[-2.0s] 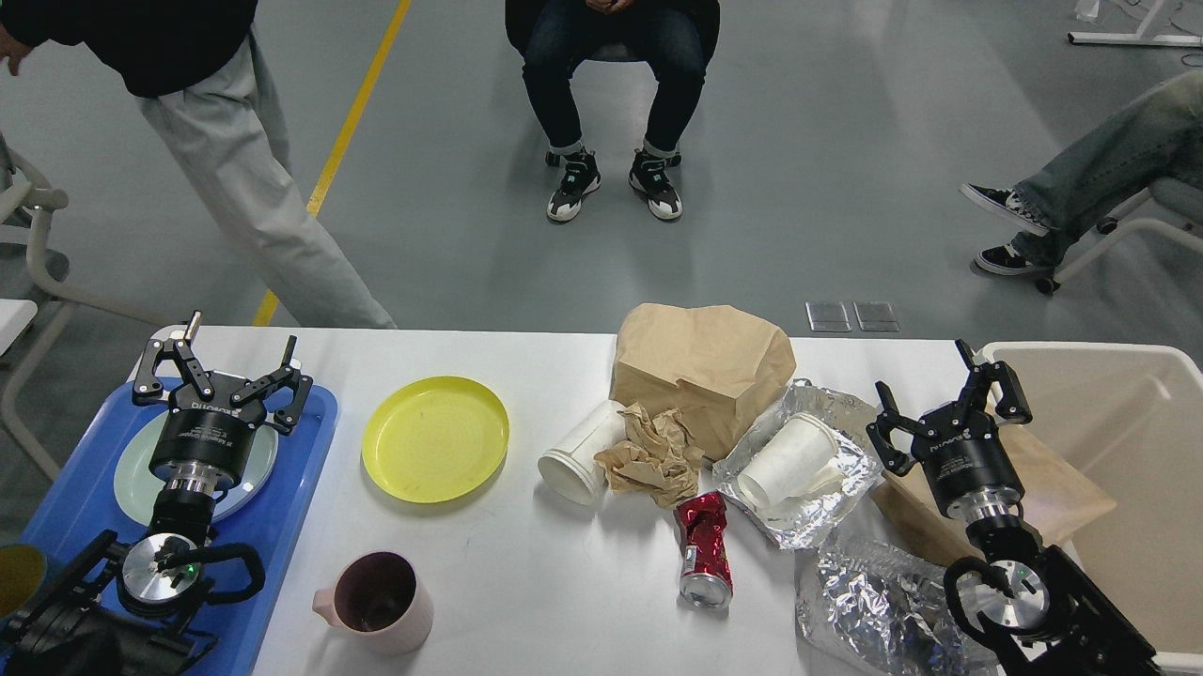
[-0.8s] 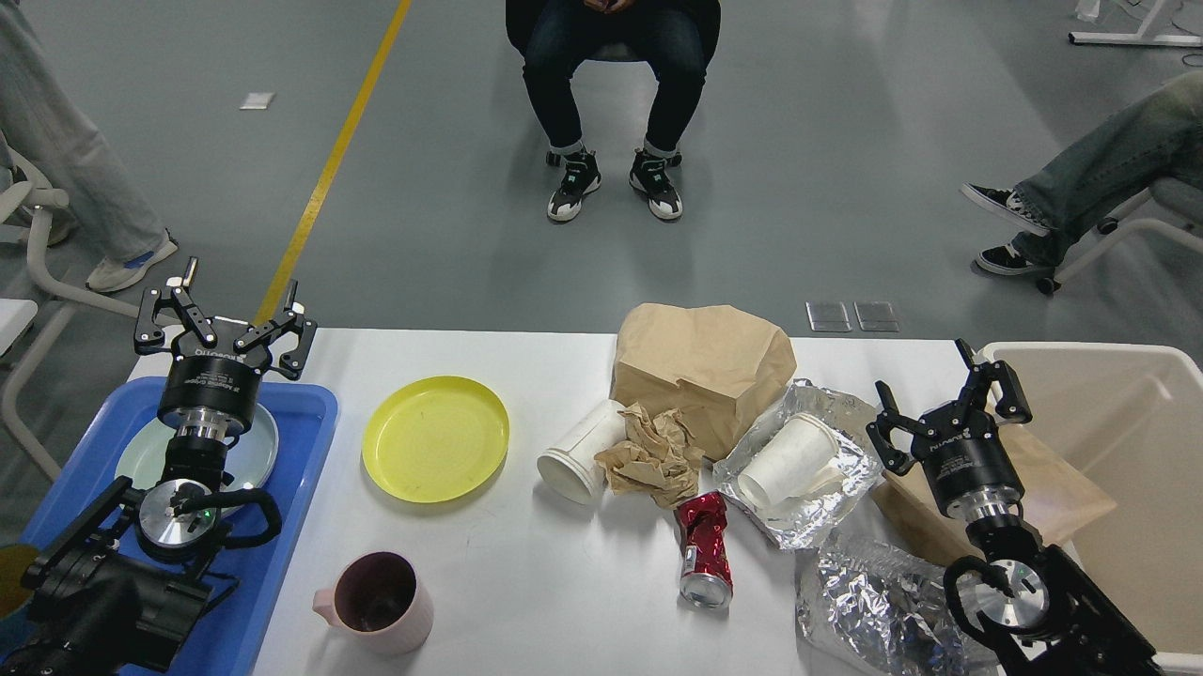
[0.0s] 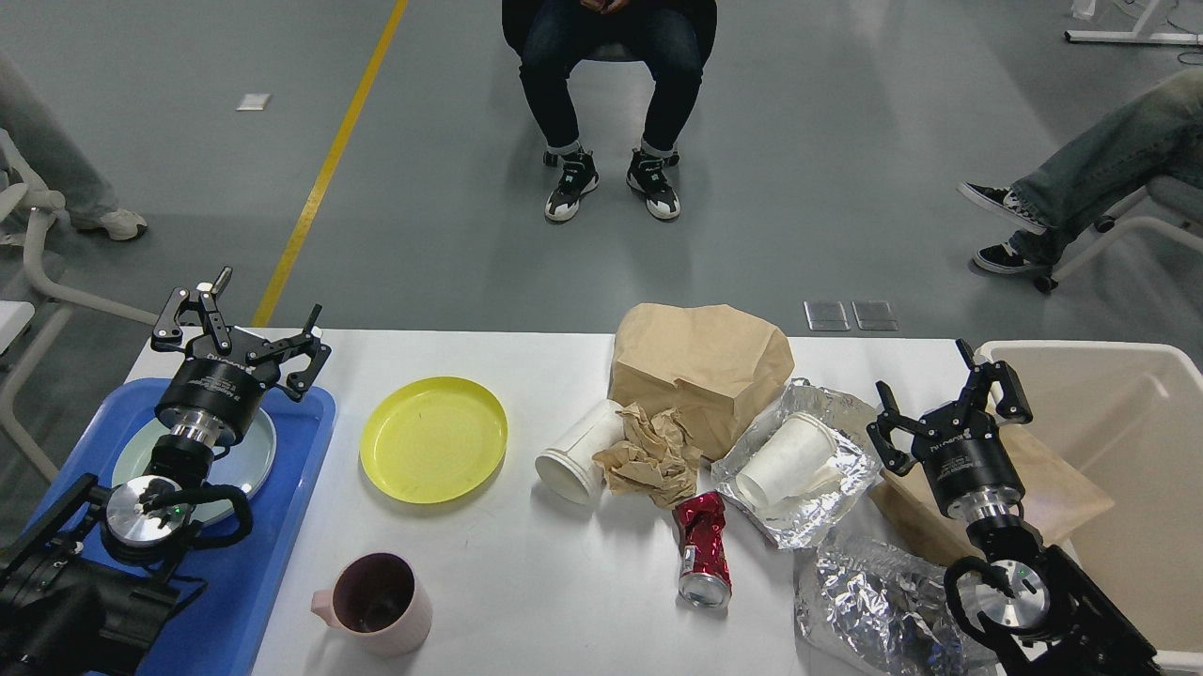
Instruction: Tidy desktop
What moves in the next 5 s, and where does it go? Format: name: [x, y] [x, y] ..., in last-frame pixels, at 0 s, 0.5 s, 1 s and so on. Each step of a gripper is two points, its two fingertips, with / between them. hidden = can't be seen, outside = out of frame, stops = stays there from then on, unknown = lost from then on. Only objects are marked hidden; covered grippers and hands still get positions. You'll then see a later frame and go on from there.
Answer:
pink mug: [378, 603] [378, 603] [378, 603] [378, 603] [378, 603] [378, 603] [378, 603] [378, 603] [379, 603] [378, 601] [354, 546]
robot's left gripper: [238, 266]/[318, 299] [198, 191]/[257, 261] [293, 225]/[236, 282] [307, 298]/[195, 301] [297, 406]/[175, 404] [306, 502]/[198, 511] [362, 587]/[290, 615] [366, 606]/[299, 636] [365, 630]/[348, 638] [356, 636]/[356, 636] [319, 574]/[319, 574]

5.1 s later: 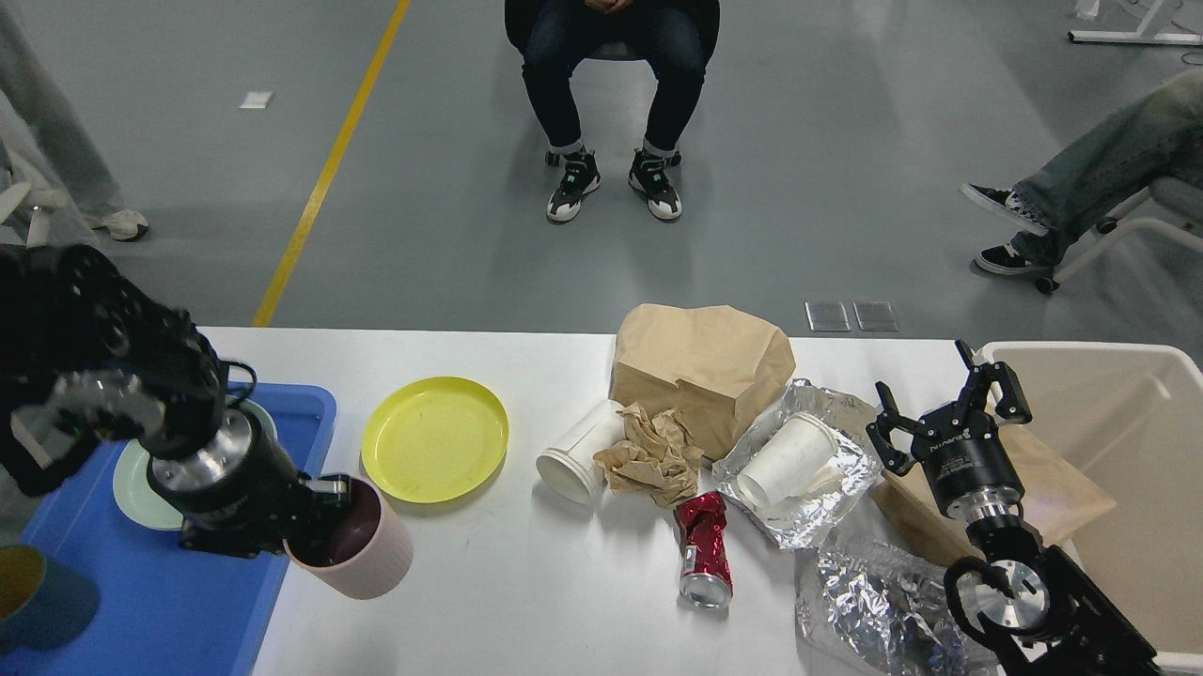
pink mug: [350, 537] [279, 513] [204, 553] [147, 594] [157, 603] [165, 608] stops
robot's left gripper: [305, 543]/[305, 543] [235, 463]/[235, 463] [133, 535]/[133, 535] [112, 610]/[112, 610] [142, 613]/[99, 624] [154, 619]/[84, 636] [149, 557]/[54, 576] [353, 381]/[252, 399] [395, 376]/[288, 395] [410, 367]/[339, 404] [346, 442]/[309, 509]

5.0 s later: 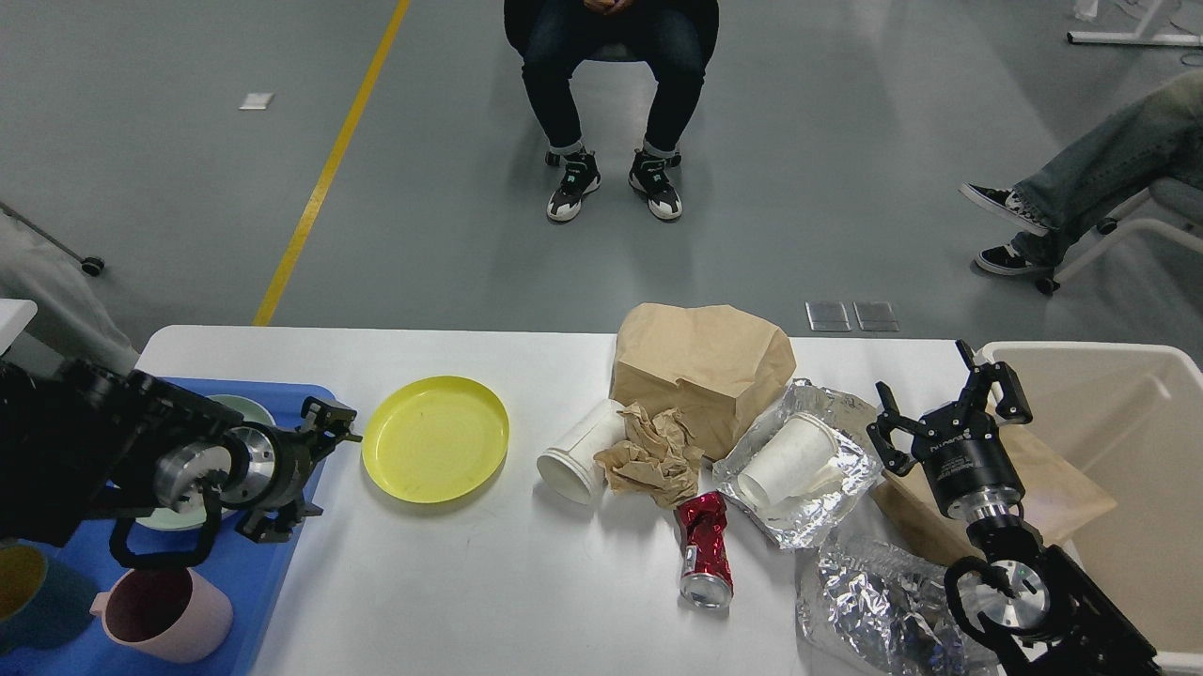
yellow plate: [436, 439] [436, 439] [436, 439] [445, 432] [443, 438] [439, 426] [366, 373] [165, 367] [128, 419] [177, 442] [189, 447]
robot's left gripper: [346, 442]/[309, 509] [382, 446]/[351, 504] [401, 470]/[389, 493] [404, 482]/[395, 498] [398, 495]/[398, 495] [413, 496]/[413, 496] [308, 424]/[308, 424] [129, 436]/[129, 436] [61, 489]/[61, 489] [119, 505]/[118, 508] [146, 475]/[101, 543]

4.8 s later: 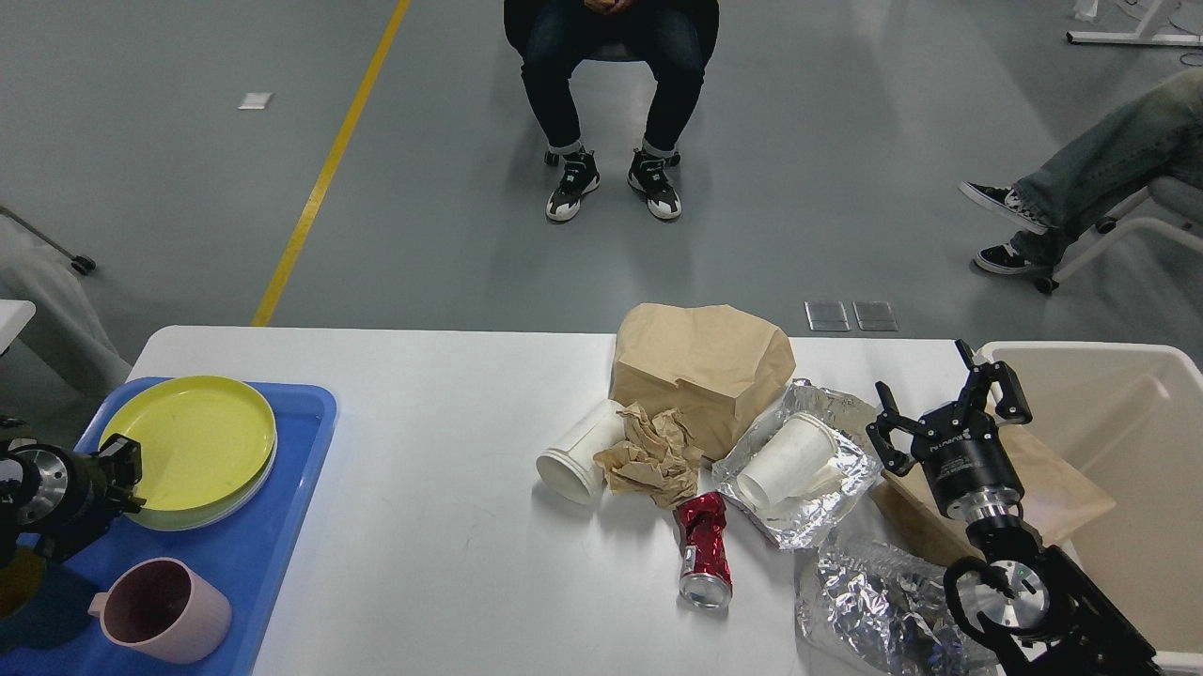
robot's left gripper: [141, 487]/[115, 528] [122, 378]/[94, 452] [138, 265]/[211, 312] [184, 274]/[274, 294] [168, 265]/[259, 283] [200, 319]/[287, 334] stops
robot's right gripper: [954, 334]/[882, 373] [954, 334]/[882, 373] [954, 335]/[882, 373] [954, 335]/[883, 373] [954, 335]/[882, 374] [954, 334]/[882, 373] [955, 334]/[883, 373] [954, 334]/[882, 373] [992, 326]/[916, 363] [1031, 347]/[952, 381] [1019, 335]/[941, 371]

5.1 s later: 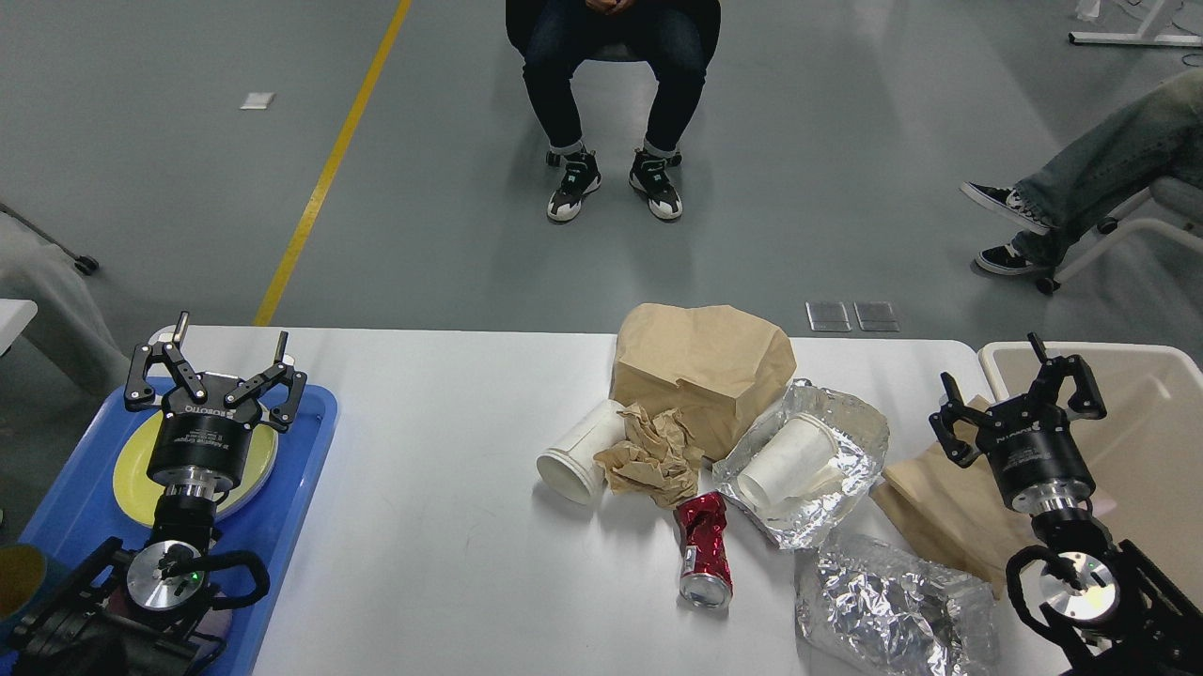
robot's right gripper: [1027, 327]/[948, 364] [993, 296]/[950, 363] [953, 330]/[1004, 380] [978, 415]/[1082, 415] [979, 408]/[1098, 394] [957, 426]/[1066, 416] [915, 497]/[991, 480] [920, 532]/[984, 501] [926, 541]/[990, 512] [950, 531]/[950, 531] [954, 525]/[954, 525]

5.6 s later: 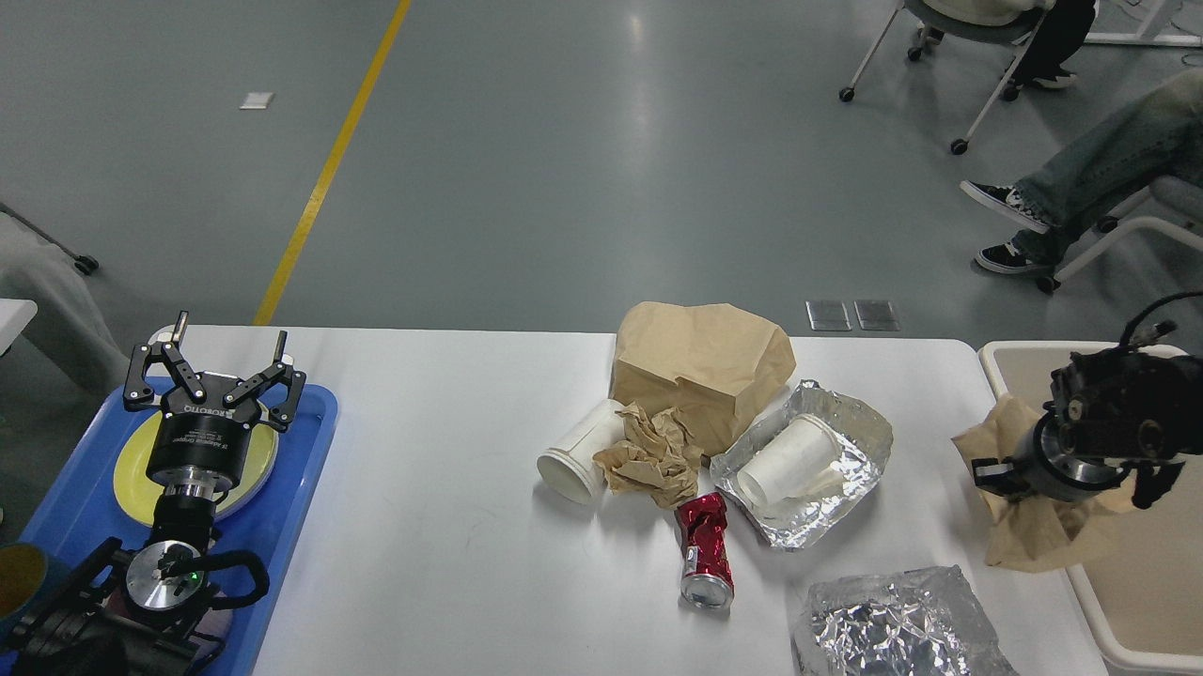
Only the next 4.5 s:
flat brown paper bag: [1043, 488] [1127, 436] [1171, 446] [1178, 506] [1165, 526] [1152, 546] [1131, 576] [1113, 605] stops
robot's right gripper: [1008, 495]/[1008, 495] [1094, 439]/[1094, 439] [1197, 450]/[1197, 450] [1193, 507]/[1193, 507] [1148, 534]/[1148, 534] [1103, 558]/[1193, 590] [1103, 540]/[1193, 572] [1063, 497]/[1163, 513] [902, 466]/[1010, 451] [846, 528]/[949, 511]

